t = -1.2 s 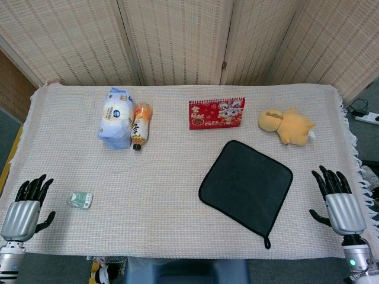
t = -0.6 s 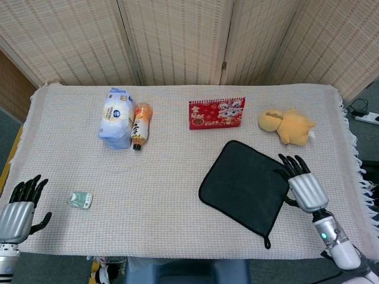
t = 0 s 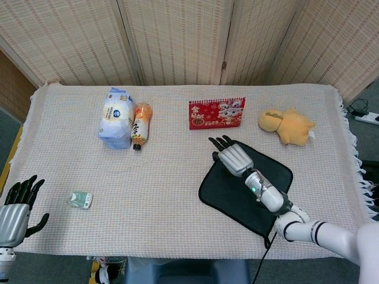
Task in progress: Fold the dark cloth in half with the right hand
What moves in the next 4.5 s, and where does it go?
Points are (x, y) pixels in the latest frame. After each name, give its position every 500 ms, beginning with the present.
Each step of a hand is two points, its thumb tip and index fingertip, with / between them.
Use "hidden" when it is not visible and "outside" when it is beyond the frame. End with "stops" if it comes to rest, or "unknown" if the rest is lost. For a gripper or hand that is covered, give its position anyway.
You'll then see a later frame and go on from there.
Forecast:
dark cloth with yellow underside: (246, 186) (246, 186) (246, 186) (247, 187) (251, 189) (256, 192) (260, 195) stops
right robot hand: (214, 153)/(209, 138) (206, 154)/(202, 140) (206, 156)/(202, 143) (212, 157)/(208, 144) (225, 168)/(220, 154) (244, 181)/(239, 168) (263, 192)/(257, 178) (271, 194)/(265, 180) (278, 201)/(267, 181) (295, 203)/(284, 173)

